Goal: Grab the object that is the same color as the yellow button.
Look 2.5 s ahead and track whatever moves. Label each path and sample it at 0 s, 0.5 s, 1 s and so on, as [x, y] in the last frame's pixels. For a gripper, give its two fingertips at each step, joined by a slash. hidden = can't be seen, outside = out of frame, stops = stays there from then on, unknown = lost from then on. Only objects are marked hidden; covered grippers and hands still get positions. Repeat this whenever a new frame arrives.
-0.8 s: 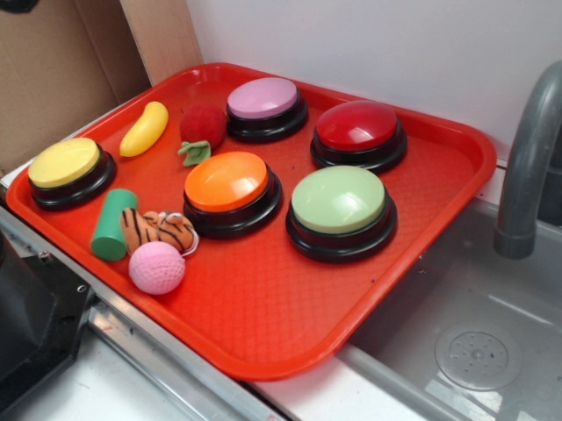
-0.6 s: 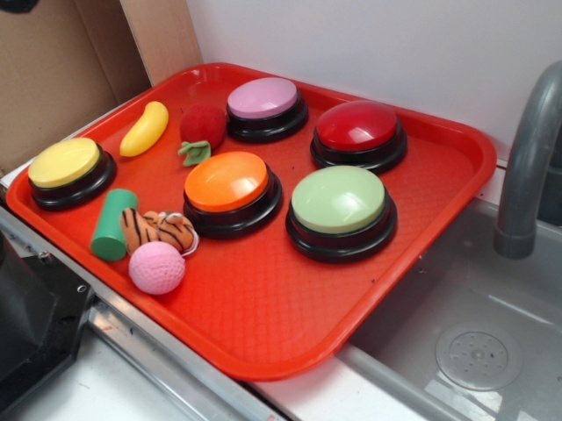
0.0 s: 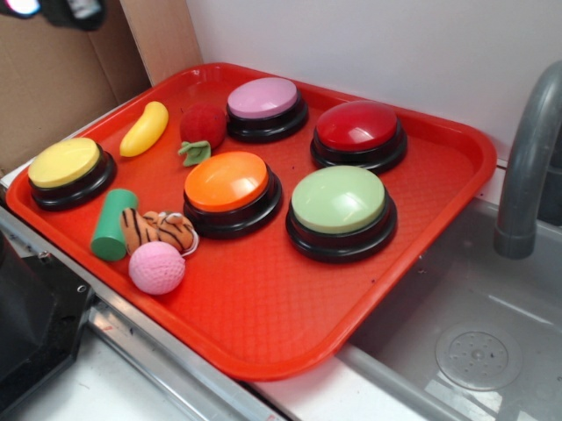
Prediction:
yellow toy banana: [146, 130] [146, 130] [146, 130] [145, 125] [144, 116] [142, 108]
robot's right gripper: [30, 30]/[81, 38] [102, 61]/[163, 58] [124, 92]/[182, 81] [135, 128]/[189, 115] [149, 144]/[187, 132] [149, 134]/[183, 129]

